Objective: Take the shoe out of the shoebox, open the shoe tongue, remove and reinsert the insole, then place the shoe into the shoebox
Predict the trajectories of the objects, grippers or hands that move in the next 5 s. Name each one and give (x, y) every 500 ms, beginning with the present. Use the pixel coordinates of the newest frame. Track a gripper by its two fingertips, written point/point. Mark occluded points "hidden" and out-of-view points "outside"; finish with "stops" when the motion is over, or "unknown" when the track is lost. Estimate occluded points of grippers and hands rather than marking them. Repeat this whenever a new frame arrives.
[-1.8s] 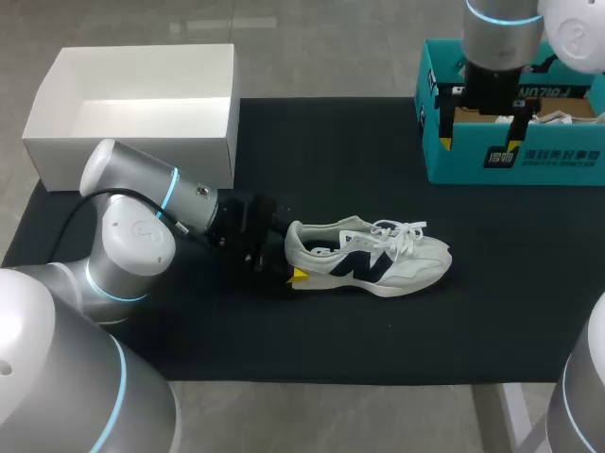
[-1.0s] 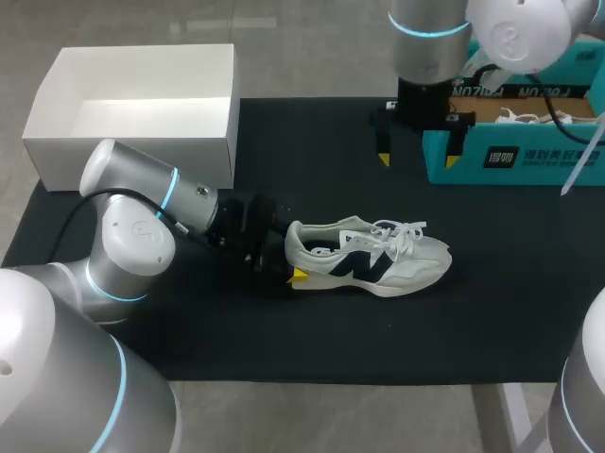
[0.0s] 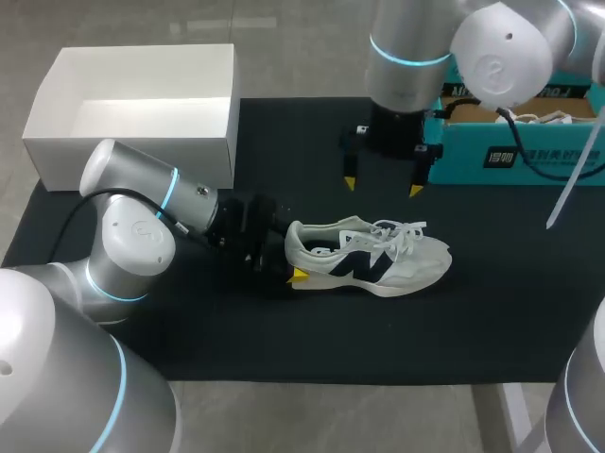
robot's right gripper: (355, 185)/(406, 192) (334, 228)/(385, 231) (334, 235)/(383, 234) (335, 240)/(382, 237) (338, 246)/(384, 241) (346, 238)/(391, 232) (361, 231)/(375, 229) (388, 228)/(389, 228) (424, 231)/(425, 231) (437, 252)/(438, 252) (421, 256)/(456, 261)

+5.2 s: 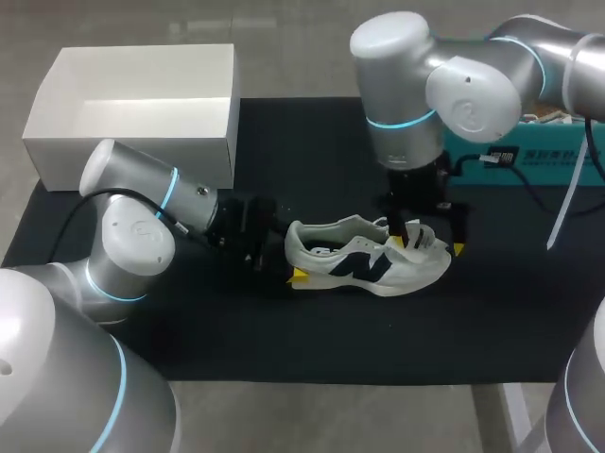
robot's right gripper: (409, 249)/(455, 255) (371, 216)/(422, 218) (334, 205)/(385, 198) (333, 213)/(373, 196) (336, 211)/(373, 196) (338, 212)/(362, 182) (341, 216)/(350, 180) (347, 226)/(354, 210) (347, 216)/(347, 216) (351, 230)/(351, 229) (347, 252)/(347, 251)

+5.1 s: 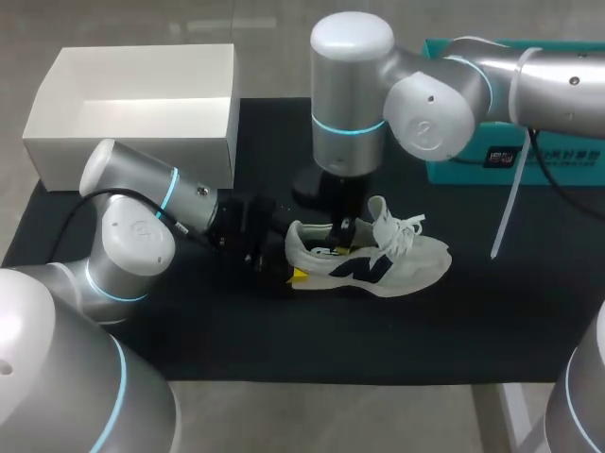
black insole with white logo: (364, 259) (364, 259) (364, 259) (364, 259) (364, 259) (364, 260) (364, 257) (364, 252) (361, 238) (357, 216) (351, 182)
robot's right gripper: (345, 254)/(345, 254) (356, 253)/(356, 253) (360, 246)/(360, 246) (356, 250)/(358, 245) (352, 259)/(356, 248) (350, 266)/(354, 255) (353, 262)/(353, 261) (359, 241)/(359, 240) (367, 229)/(368, 228) (346, 205)/(346, 204) (334, 168)/(335, 167)

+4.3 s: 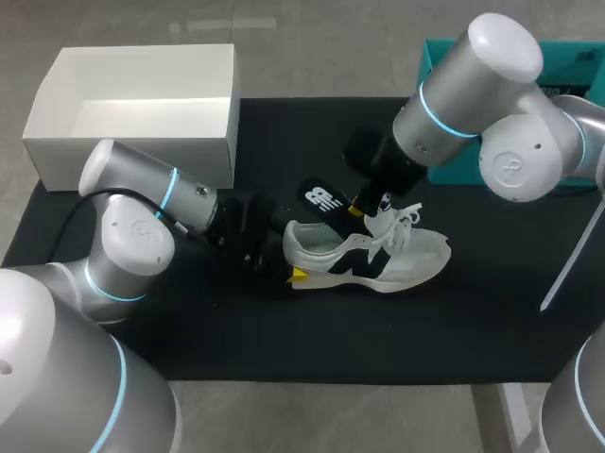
black insole with white logo: (359, 230) (354, 196) (348, 161) (343, 132) (341, 125) (337, 112) (323, 93) (329, 126) (335, 158) (354, 178) (374, 184)
robot's right gripper: (356, 215)/(356, 214) (334, 186)/(335, 185) (333, 137)/(333, 136) (335, 117)/(335, 116) (335, 117)/(335, 116) (330, 95)/(330, 94) (318, 70)/(319, 69) (320, 107)/(321, 107) (340, 130)/(341, 130) (359, 157)/(360, 156) (382, 165)/(383, 165)

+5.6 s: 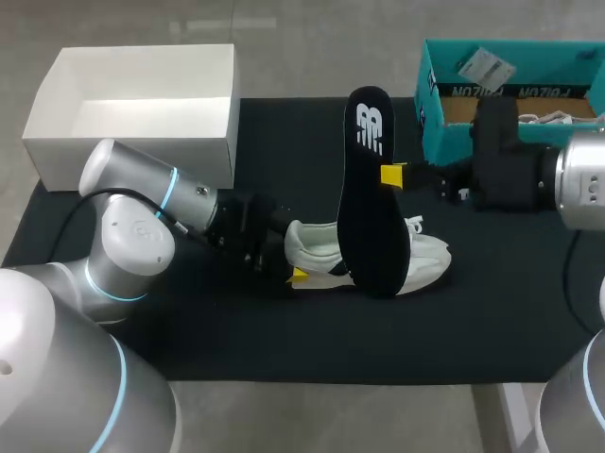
black insole with white logo: (372, 196) (377, 198) (379, 194) (402, 202) (397, 209) (393, 212) stops
robot's left gripper: (307, 247)/(307, 275) (307, 247)/(307, 275) (307, 247)/(307, 275) (307, 247)/(307, 275) (307, 247)/(307, 275) (307, 247)/(307, 275) (307, 247)/(307, 275) (307, 244)/(306, 279) (301, 241)/(298, 276) (292, 228)/(292, 263) (290, 230)/(289, 267)
robot's right gripper: (381, 176)/(382, 176) (386, 177)/(386, 177) (389, 172)/(390, 172) (409, 177)/(410, 176) (408, 182)/(408, 182) (404, 187)/(405, 187) stops

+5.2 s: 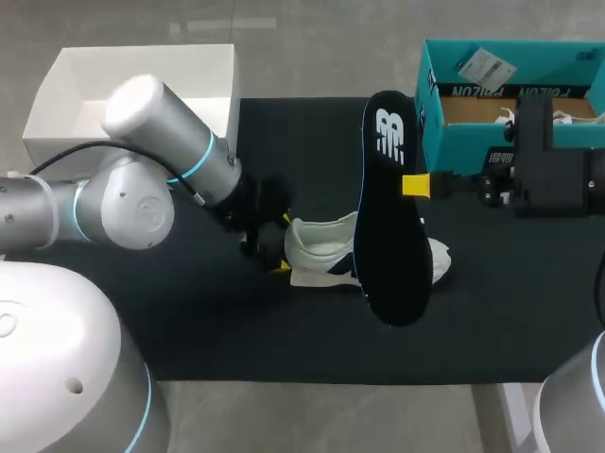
robot's left gripper: (287, 230)/(286, 268) (290, 215)/(288, 252) (296, 208)/(292, 245) (301, 210)/(298, 248) (302, 210)/(299, 248) (303, 210)/(300, 249) (304, 211)/(301, 250) (337, 201)/(335, 238) (356, 204)/(355, 239) (355, 223)/(354, 233) (355, 228)/(355, 229)

